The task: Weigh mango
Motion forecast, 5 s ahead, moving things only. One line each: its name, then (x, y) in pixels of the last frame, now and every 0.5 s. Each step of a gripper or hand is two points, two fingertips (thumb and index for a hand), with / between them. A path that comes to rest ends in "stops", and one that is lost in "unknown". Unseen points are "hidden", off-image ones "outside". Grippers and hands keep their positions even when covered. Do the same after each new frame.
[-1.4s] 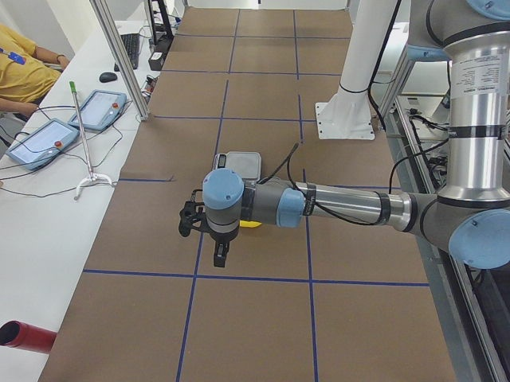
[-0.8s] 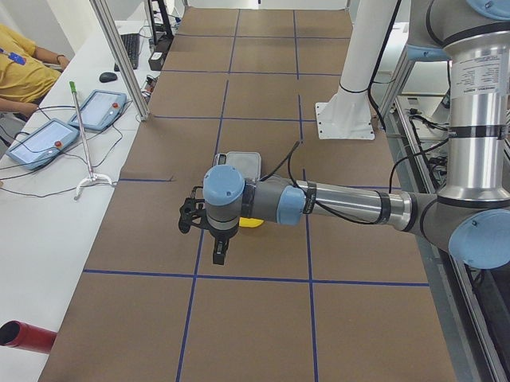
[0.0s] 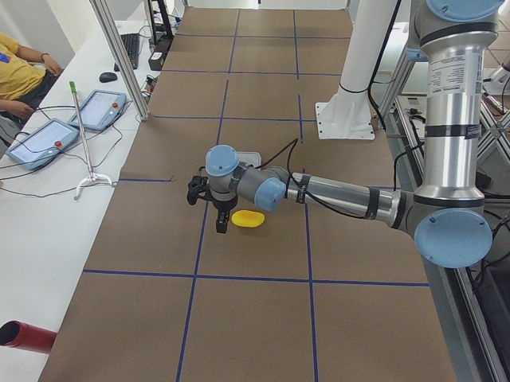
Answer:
yellow mango: (248, 219) (248, 219) (248, 218) (245, 199) (241, 180) (240, 166) (241, 158) stops
black robot gripper: (222, 232)/(222, 224) (239, 221)/(239, 212) (242, 223)/(243, 213) (240, 205)/(241, 195) (238, 187)/(239, 177) (237, 173)/(238, 164) (238, 165)/(239, 156) (233, 163)/(234, 155) (229, 181)/(230, 173) (226, 224)/(227, 215) (222, 268)/(223, 258)
human hand on the left: (32, 108)/(32, 115) (7, 108)/(7, 112) outside outside outside outside outside outside outside outside outside
human hand on the right: (53, 72)/(59, 74) (26, 71)/(32, 73) (9, 72)/(15, 74) (6, 70)/(12, 70) (3, 67)/(8, 66) outside outside outside outside outside outside

